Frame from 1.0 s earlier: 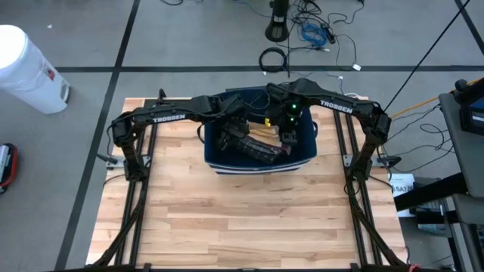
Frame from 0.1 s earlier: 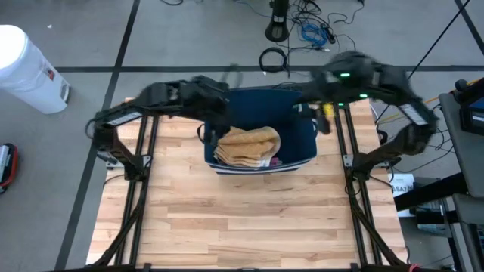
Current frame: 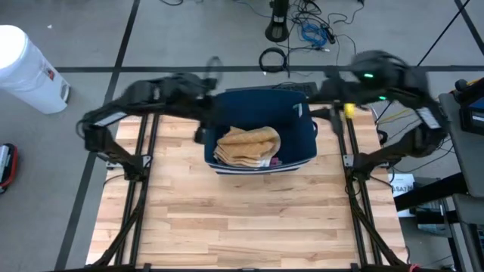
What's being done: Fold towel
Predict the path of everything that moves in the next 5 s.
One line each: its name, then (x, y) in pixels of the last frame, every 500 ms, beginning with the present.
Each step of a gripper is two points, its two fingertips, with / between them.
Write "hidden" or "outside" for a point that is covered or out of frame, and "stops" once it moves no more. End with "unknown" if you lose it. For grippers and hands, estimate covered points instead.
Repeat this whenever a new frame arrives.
robot's left gripper: (232, 112)/(231, 120) (188, 112)/(187, 121) (173, 120)/(173, 129) (179, 136)/(179, 144) (185, 157)/(184, 164) (189, 170)/(188, 178) (191, 173)/(190, 181) (195, 168)/(195, 175) (197, 154)/(197, 161) (195, 142)/(196, 148) (195, 142)/(196, 148)
robot's right gripper: (299, 114)/(299, 104) (322, 129)/(321, 119) (319, 141)/(317, 131) (302, 156)/(300, 146) (307, 180)/(303, 170) (310, 194)/(305, 184) (314, 195)/(310, 187) (307, 190)/(305, 184) (299, 171)/(299, 165) (297, 166)/(296, 161) (296, 162)/(297, 156)

